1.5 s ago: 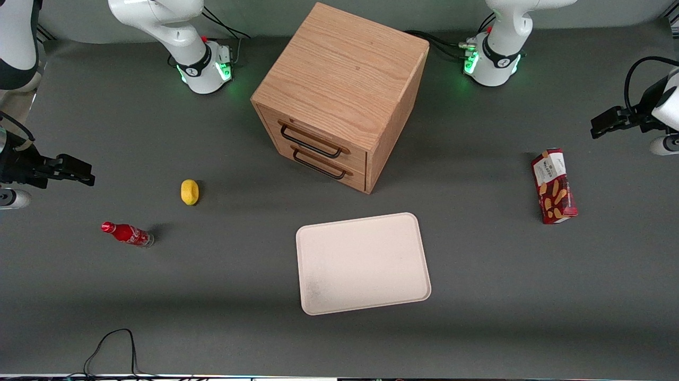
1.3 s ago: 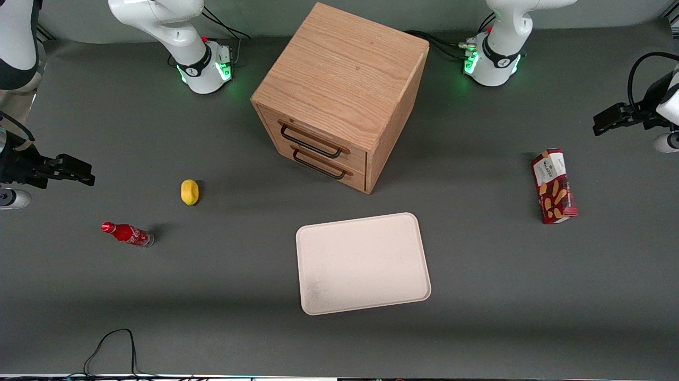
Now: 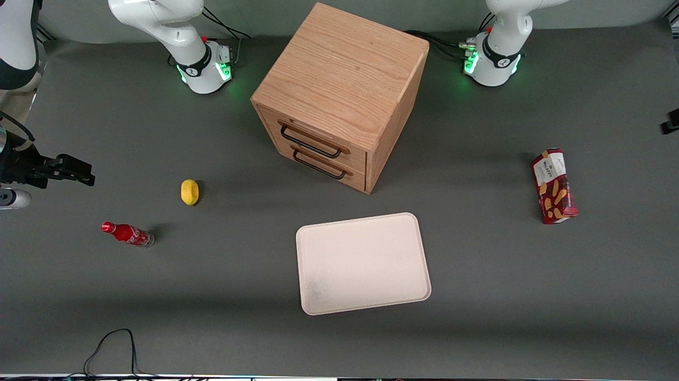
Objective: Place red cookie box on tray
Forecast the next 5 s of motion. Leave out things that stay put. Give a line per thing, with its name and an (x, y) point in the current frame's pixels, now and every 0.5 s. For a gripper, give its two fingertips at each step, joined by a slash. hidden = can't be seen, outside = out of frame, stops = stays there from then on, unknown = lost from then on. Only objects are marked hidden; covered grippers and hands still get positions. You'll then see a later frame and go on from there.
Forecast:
red cookie box: (554, 186) (554, 186) (554, 186) (554, 186) (554, 186) (554, 186) (554, 186) (554, 186) (555, 186) (564, 184) (605, 164)
gripper: (664, 130)/outside outside (678, 137)/outside (655, 154)/outside (602, 189)/(640, 187) (556, 187)/(588, 187) (544, 184)/(574, 185) (542, 187)/(570, 188) (552, 187)/(562, 188) (557, 187)/(560, 187) (601, 167)/(604, 168)

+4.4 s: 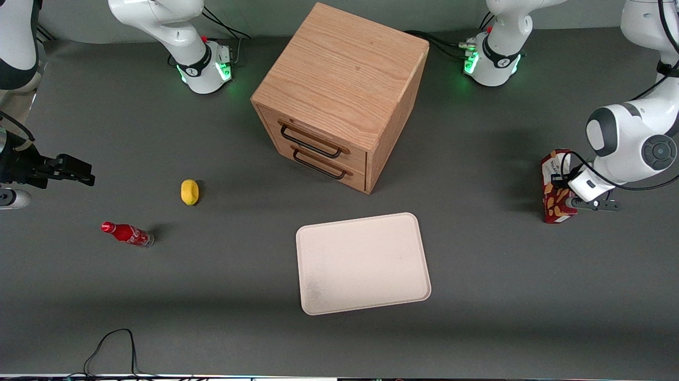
red cookie box: (559, 186) (598, 170) (645, 133) (612, 151) (506, 191) (450, 223) (417, 247) (415, 252) stops
gripper: (557, 187)/(559, 187) (592, 173)/(595, 173) (647, 134)/(650, 134) (615, 149)/(618, 149) (488, 200)/(491, 199) (431, 233)/(434, 233) (414, 251)/(417, 251) (415, 253)/(417, 253) (408, 255)/(422, 252) (424, 253)/(454, 244) (496, 218)/(534, 211)

